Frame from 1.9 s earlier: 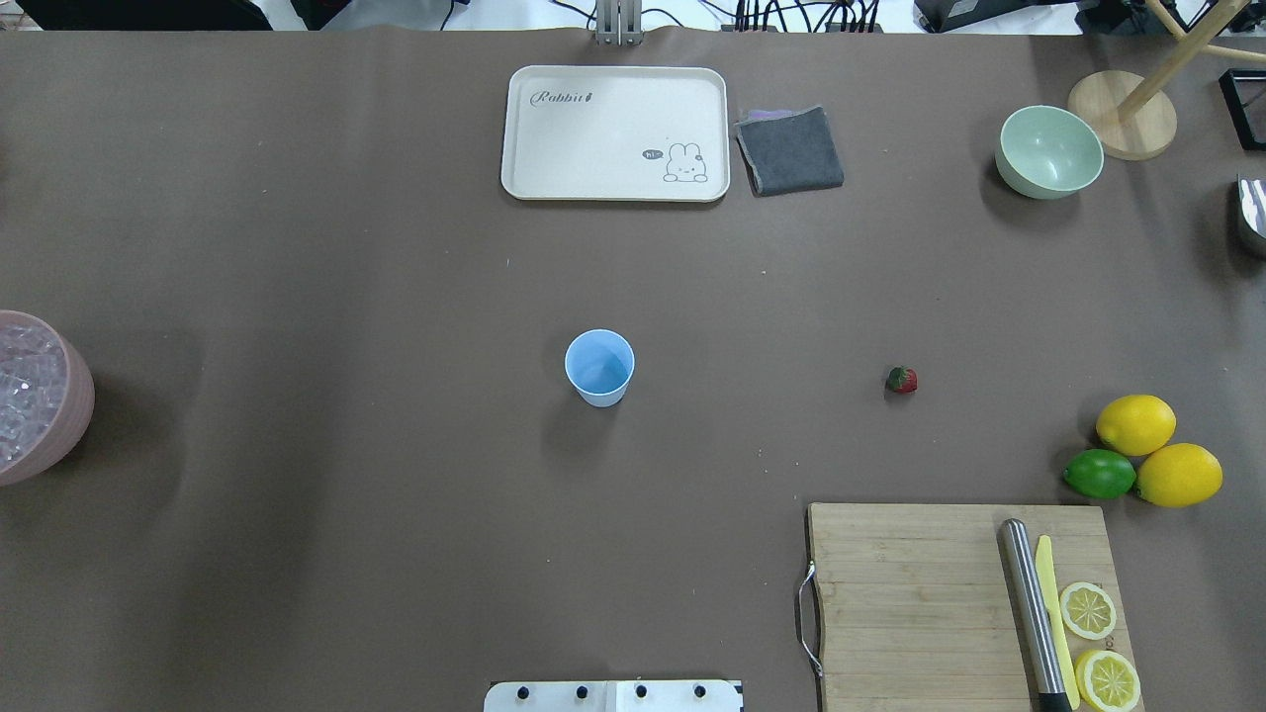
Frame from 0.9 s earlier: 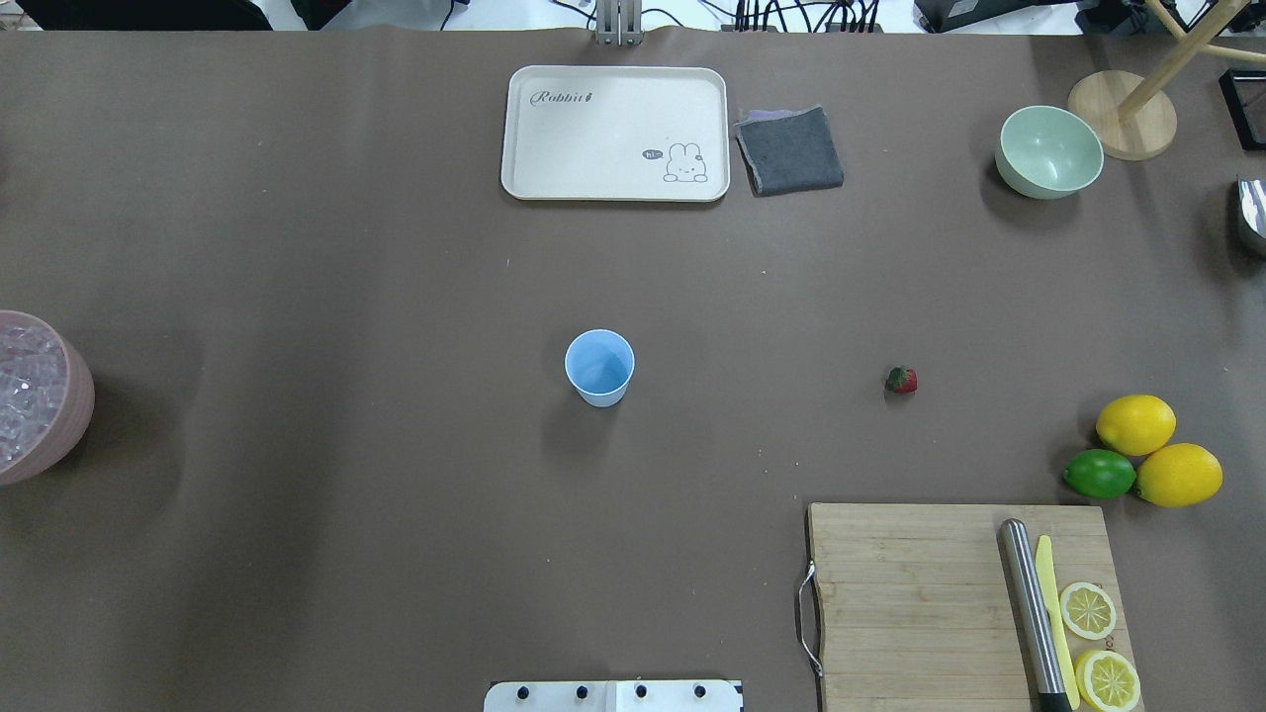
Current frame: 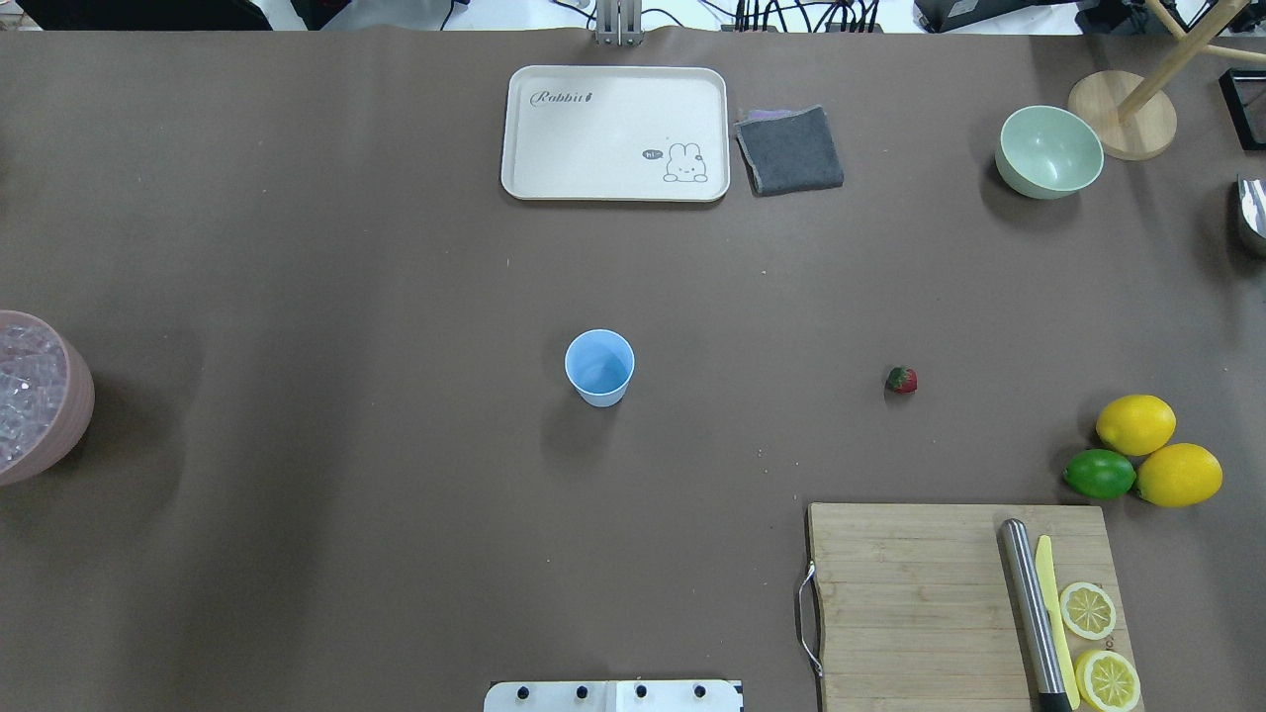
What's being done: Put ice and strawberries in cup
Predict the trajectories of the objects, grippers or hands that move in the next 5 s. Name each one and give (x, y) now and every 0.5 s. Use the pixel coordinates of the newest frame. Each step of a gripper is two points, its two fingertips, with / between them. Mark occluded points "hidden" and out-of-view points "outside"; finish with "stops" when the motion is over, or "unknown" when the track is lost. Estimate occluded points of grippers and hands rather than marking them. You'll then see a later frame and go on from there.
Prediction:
robot's left gripper: outside outside outside outside outside outside outside outside outside outside outside/(2, 437)

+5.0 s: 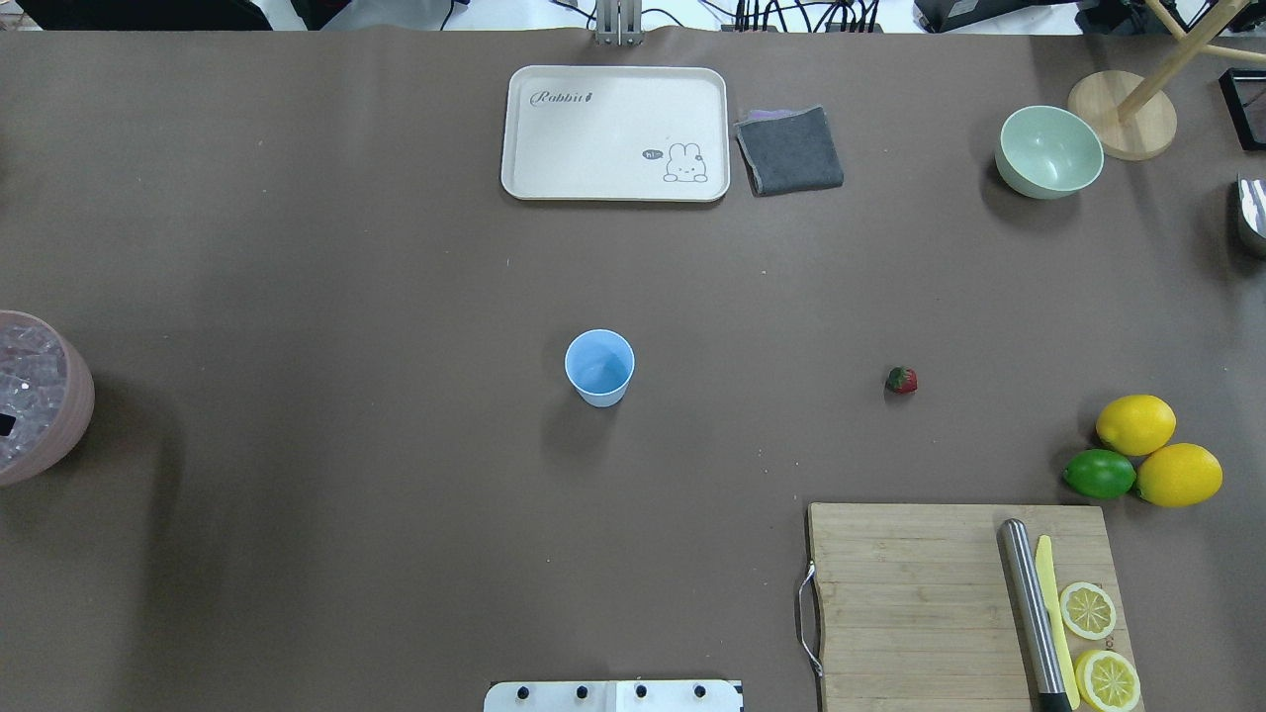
robot's left gripper: outside/(1, 438) outside outside outside outside outside outside outside outside/(24, 389) (8, 389)/(43, 405) (6, 396)/(42, 415)

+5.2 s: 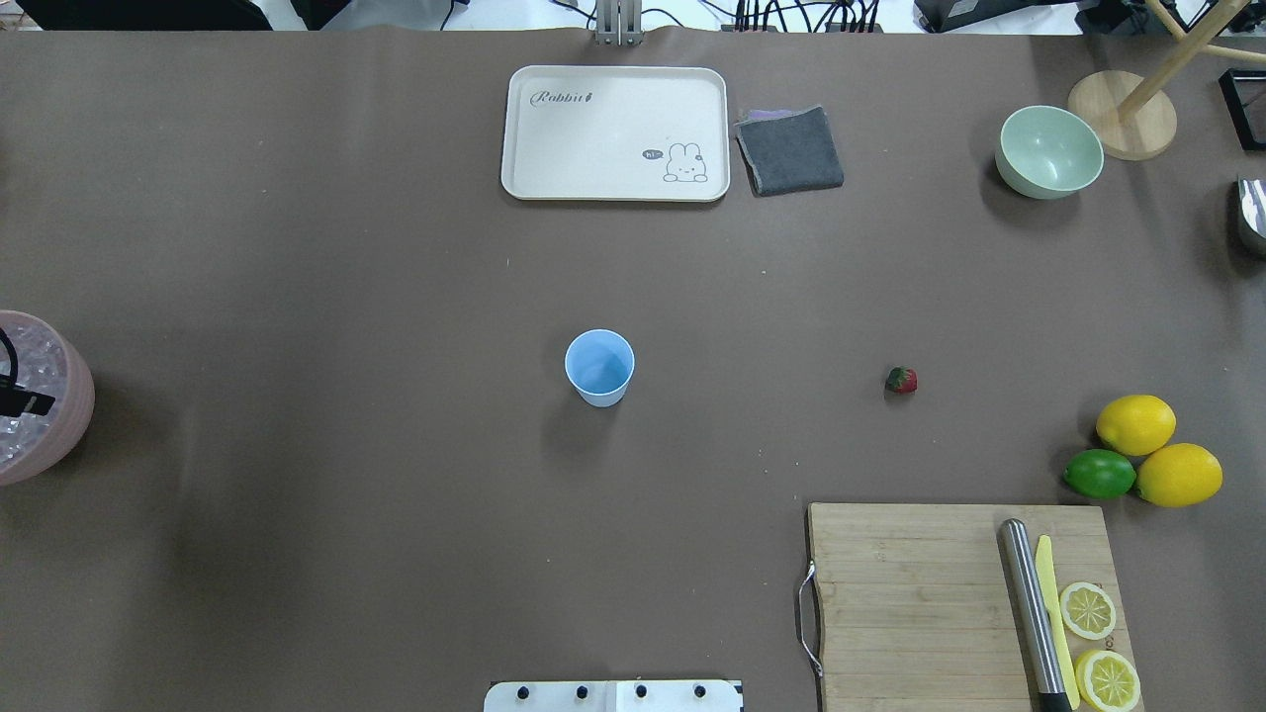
clear ice cube: (32, 413) (32, 413) (32, 413) (32, 413) (32, 413) (32, 413) (31, 411) (48, 391) (144, 333) (210, 293) hidden
robot's left gripper: (6, 398)/(42, 417) (1, 410)/(36, 429) (2, 408)/(36, 430) (1, 407)/(32, 431) (4, 409)/(32, 431) (9, 415)/(27, 430) (18, 421)/(30, 431) (11, 402)/(22, 411) (93, 322)/(107, 328) (319, 327)/(337, 330) (505, 376)/(526, 377)

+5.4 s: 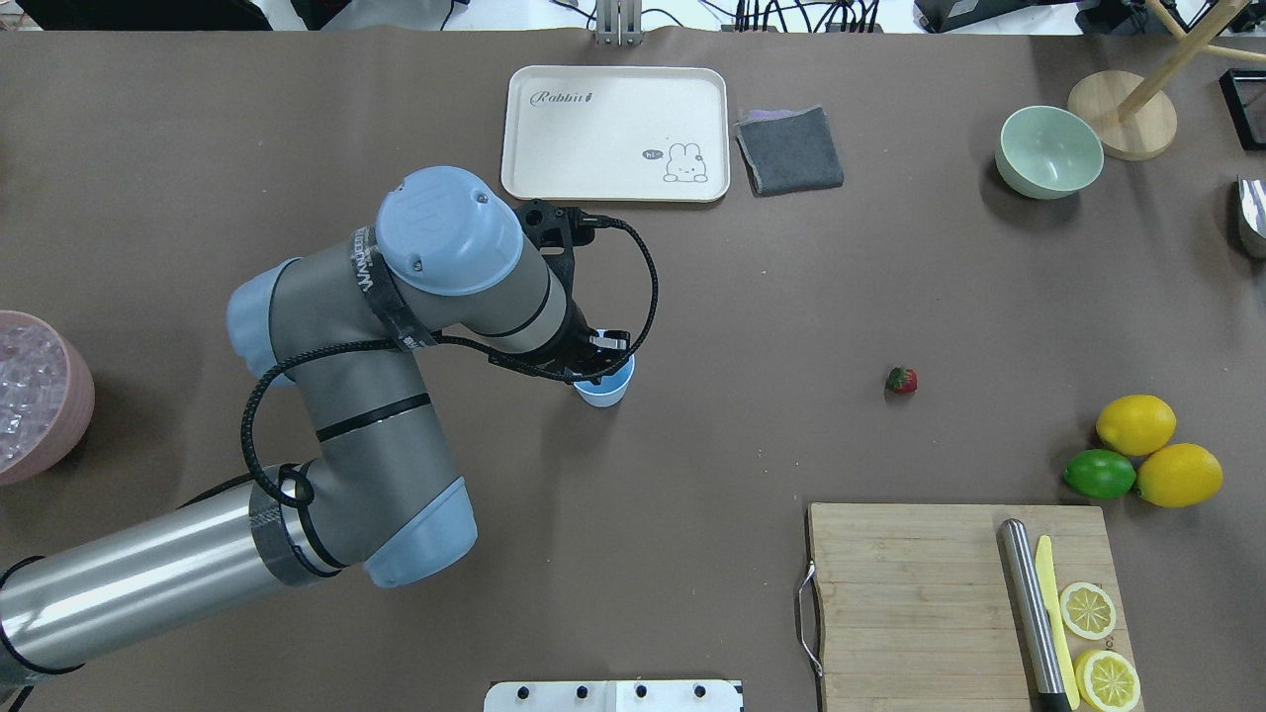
robot's left gripper: (571, 389)/(592, 389) (571, 390)/(613, 392) (472, 340)/(540, 343) (281, 327)/(348, 336) (28, 357)/(99, 373) outside/(24, 403) outside/(0, 412) outside/(1, 411) outside/(6, 414) outside/(7, 418) outside/(14, 424)
robot's right gripper: outside outside outside (1248, 283)/outside (1236, 288)/outside (1226, 292)/outside stops

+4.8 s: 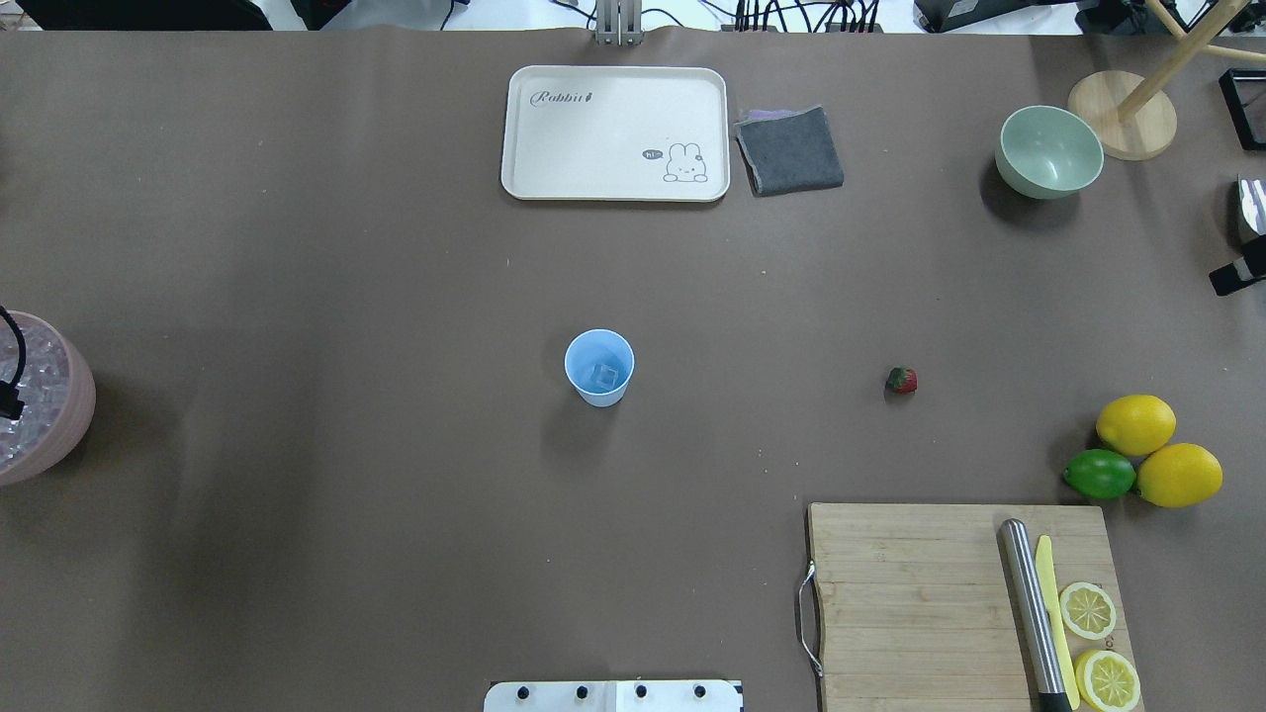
clear ice cube: (10, 425) (10, 425) hidden hidden hidden (277, 274) (456, 322) (569, 352) (596, 365) stops
robot's left gripper: outside/(12, 422) outside/(16, 425) outside/(12, 426) outside (15, 285)/(37, 287) (278, 279)/(298, 279) (476, 341)/(496, 339) (569, 358)/(588, 356) (560, 363)/(621, 357) (429, 327)/(509, 328) (250, 291)/(330, 302)
robot's right gripper: (1219, 286)/outside (1219, 285)/outside (1219, 284)/outside (1217, 283)/outside (1212, 285)/outside (1196, 285)/outside stops

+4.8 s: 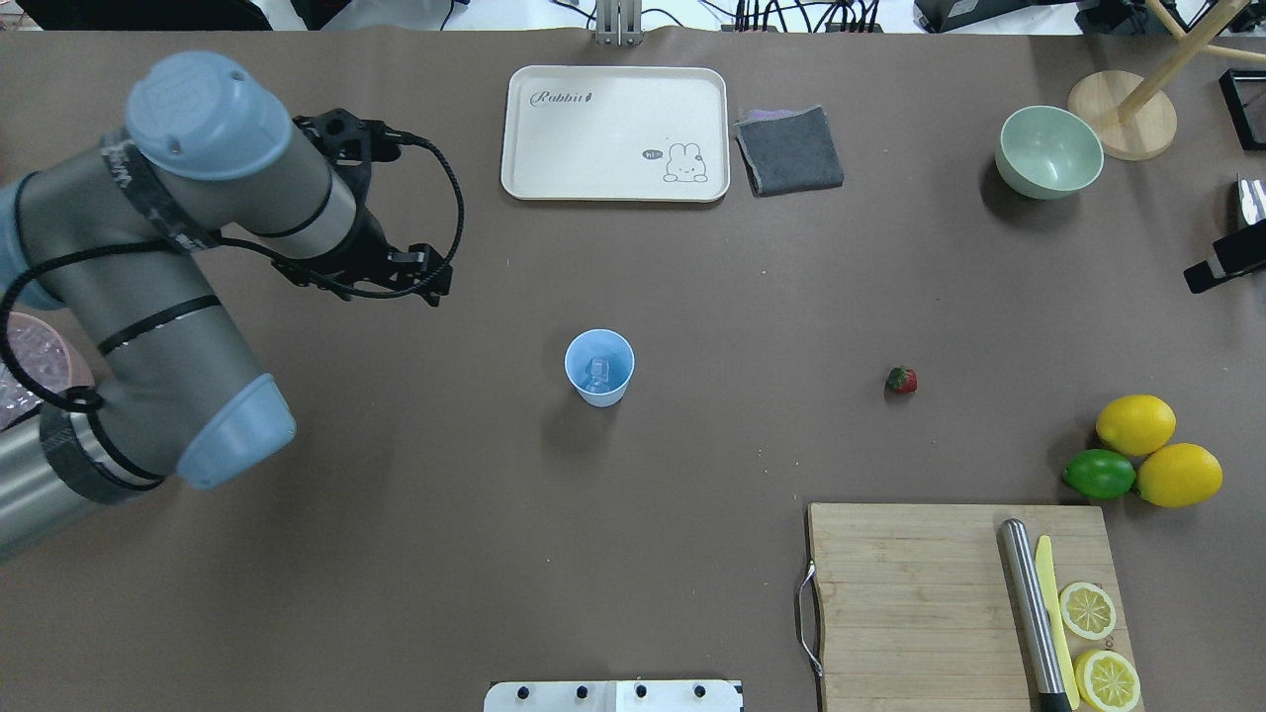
robot's left gripper: (345, 304)/(425, 311) (137, 293)/(218, 309) outside/(51, 385) outside/(2, 425) outside outside outside/(4, 435) outside/(3, 438) outside/(9, 441) outside/(16, 445) outside/(11, 446)
robot's right gripper: (1194, 283)/outside (1193, 282)/outside (1180, 272)/(1258, 267) (1166, 262)/(1245, 255) (1160, 263)/(1239, 255) (1160, 262)/(1238, 254) (1160, 262)/(1238, 255) (1157, 261)/(1236, 253) stops

